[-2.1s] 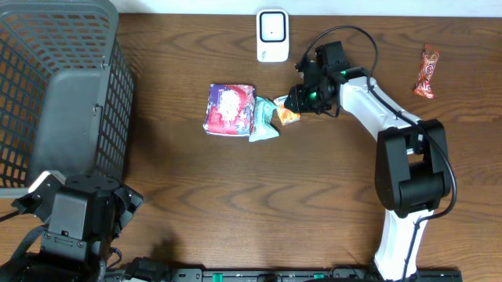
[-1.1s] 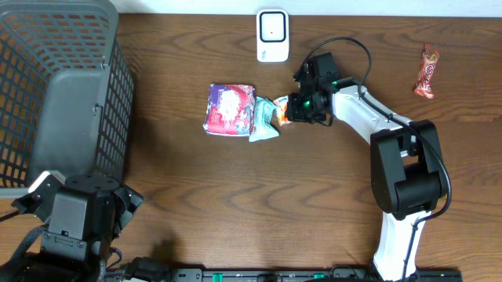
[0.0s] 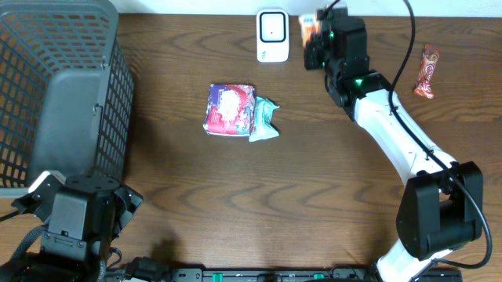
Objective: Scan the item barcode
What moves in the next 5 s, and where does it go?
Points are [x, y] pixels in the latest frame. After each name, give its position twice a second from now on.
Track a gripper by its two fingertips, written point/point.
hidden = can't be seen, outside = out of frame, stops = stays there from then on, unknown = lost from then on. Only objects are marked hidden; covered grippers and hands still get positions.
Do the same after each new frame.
small orange packet: [310, 27] [298, 8] [283, 3] hidden hidden hidden [417, 73] stops
robot's right gripper: [315, 34]/[315, 34] [298, 22]/[299, 22] [287, 19]/[288, 19] [280, 26]/[281, 26] [290, 25]/[291, 25] [391, 43]/[392, 43] [403, 64]/[441, 64] [389, 65]/[429, 66] [374, 66]/[423, 69] [341, 87]/[383, 100] [291, 97]/[327, 106]

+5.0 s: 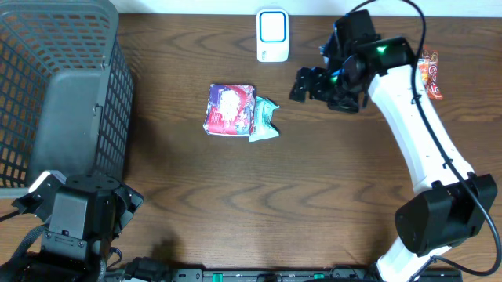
teal packet: [264, 120] [264, 120] [264, 120] [264, 120] [264, 120] [264, 120] [287, 131] [330, 144] [343, 148] [339, 149] [338, 150]
robot's right gripper: [291, 97]/[327, 106] [259, 94]/[294, 101] [255, 107]/[289, 114] [260, 113]/[293, 120] [262, 109]/[286, 114] [258, 125]/[276, 130] [283, 139]/[283, 139] [348, 150]/[348, 150] [351, 156]/[354, 157] [317, 141]/[342, 141] [335, 121]/[368, 121]

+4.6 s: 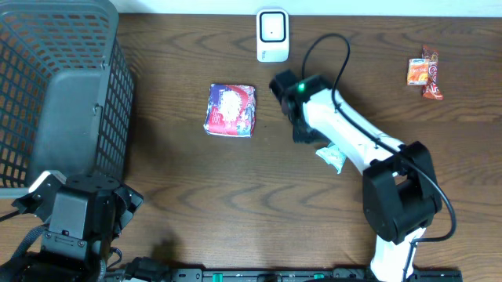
teal packet: [338, 150] [338, 150] [331, 147] [319, 116] [291, 60] [273, 25] [293, 34] [359, 61] [425, 88] [457, 109] [460, 110]
robot's right gripper: [310, 133]/[339, 132] [339, 125]/[375, 127] [331, 143]/[349, 148] [320, 131]/[321, 131] [296, 29]/[297, 29] [279, 29]/[280, 30] [300, 23]/[302, 23] [416, 35]/[417, 35] [438, 63]/[465, 68] [386, 66]/[415, 75] [284, 82]/[312, 89]

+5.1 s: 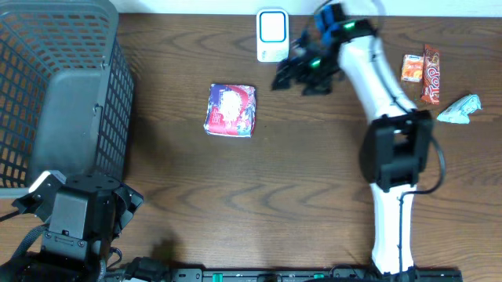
purple and pink pouch: [230, 110] [240, 109] [249, 108] [293, 99] [291, 106] [289, 114] [289, 114] [290, 113] [314, 97] [306, 95] [287, 105]
robot's right gripper: [268, 92]/[296, 97] [241, 114]/[256, 117] [266, 110]/[266, 110] [337, 94]/[337, 94] [280, 114]/[299, 108] [263, 84]/[295, 75] [303, 96]/[325, 98] [300, 120]/[308, 123] [325, 101]/[325, 101] [309, 107]/[320, 105] [254, 102]/[291, 93]

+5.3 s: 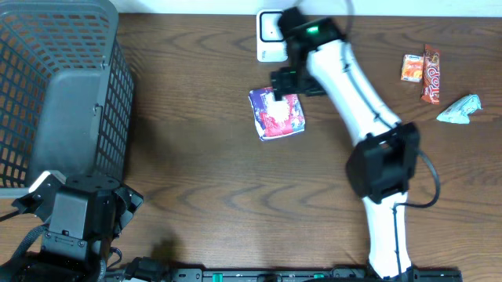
purple and pink pouch: [276, 112] [276, 112] [250, 106] [232, 99] [227, 78] [236, 43] [260, 19] [281, 13] [276, 16] [353, 30] [417, 70]
robot's right gripper: [283, 101]/[319, 98] [284, 121]/[299, 124] [280, 116]/[280, 116] [238, 114]/[238, 114] [241, 87]/[241, 87] [243, 59]/[243, 60] [275, 29]/[275, 29] [286, 27]/[286, 28] [276, 32]/[276, 32] [353, 45]/[353, 45] [422, 64]/[437, 82]

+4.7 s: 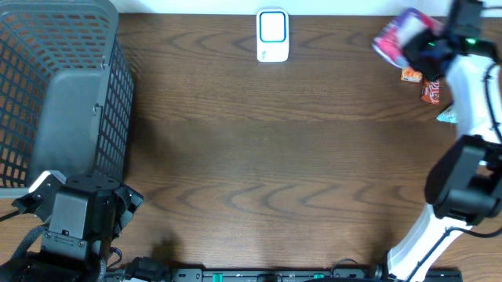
purple and pink pouch: [406, 38] [425, 91] stops
robot's right gripper: [409, 55]/[410, 56] [422, 69]/[440, 88] [431, 95]/[472, 126] [412, 169]/[458, 199] [415, 176]/[461, 206] [414, 177]/[461, 206] [413, 179]/[462, 205] [411, 199]/[460, 223] [406, 217]/[457, 236] [398, 215]/[449, 230] [398, 202]/[450, 210]

